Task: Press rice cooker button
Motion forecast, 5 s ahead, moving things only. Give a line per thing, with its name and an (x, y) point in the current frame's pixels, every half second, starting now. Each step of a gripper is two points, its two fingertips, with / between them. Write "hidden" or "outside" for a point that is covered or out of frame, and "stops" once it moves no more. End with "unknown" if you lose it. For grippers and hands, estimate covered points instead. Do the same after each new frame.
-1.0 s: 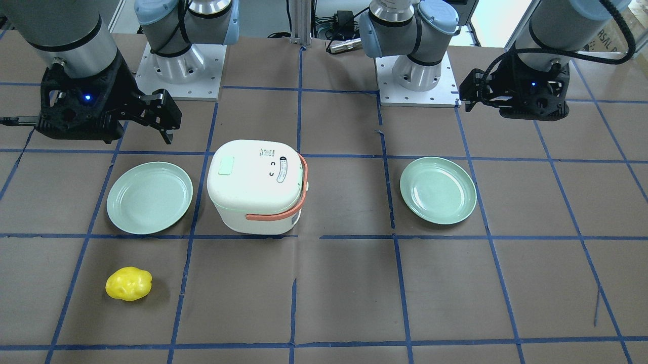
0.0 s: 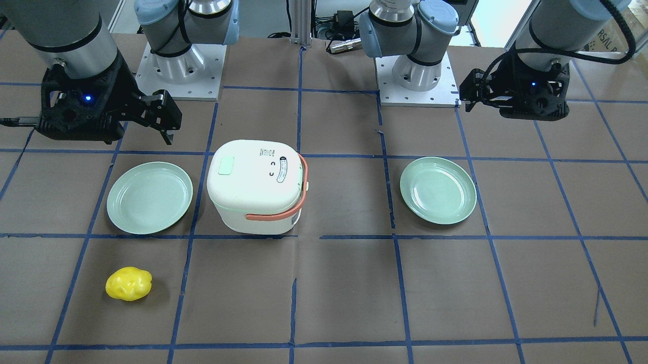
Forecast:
robot's left gripper: (522, 106)/(473, 106) (522, 106)/(473, 106) (522, 106)/(473, 106) (522, 106)/(473, 106) (522, 106)/(473, 106) (522, 106)/(474, 106) (522, 106)/(473, 106) (522, 106)/(473, 106) (522, 106)/(473, 106) (522, 106)/(473, 106) (500, 108)/(452, 107)
robot's right gripper: (167, 157)/(111, 159) (174, 155)/(119, 158) (176, 155)/(122, 158) (176, 156)/(122, 159) (203, 152)/(152, 158) (219, 172)/(182, 175) (220, 175)/(213, 176) (226, 173)/(220, 174) stops

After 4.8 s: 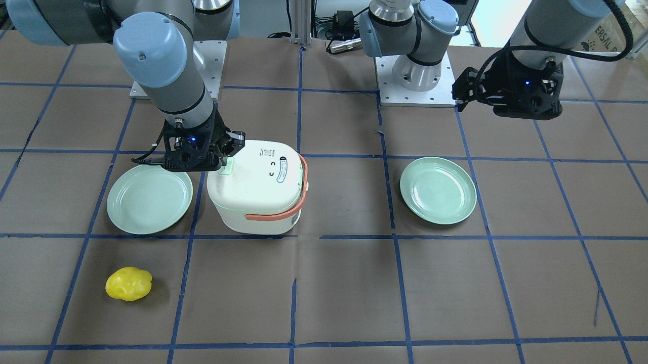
white rice cooker lid: (255, 173) (255, 173) (255, 173) (255, 173) (255, 173) (255, 173) (256, 169) (263, 157) (279, 153) (292, 150) (292, 150)
robot's left gripper: (514, 107)/(465, 107) (488, 109)/(441, 107) stops
robot's right gripper: (225, 173)/(224, 174) (225, 174)/(224, 174) (225, 174)/(224, 174) (226, 174)/(225, 174) (226, 174)/(225, 174) (226, 175)/(225, 175) (225, 174)/(223, 174) (210, 168)/(181, 169) (193, 163)/(138, 164) (179, 162)/(124, 165) (181, 161)/(127, 164)

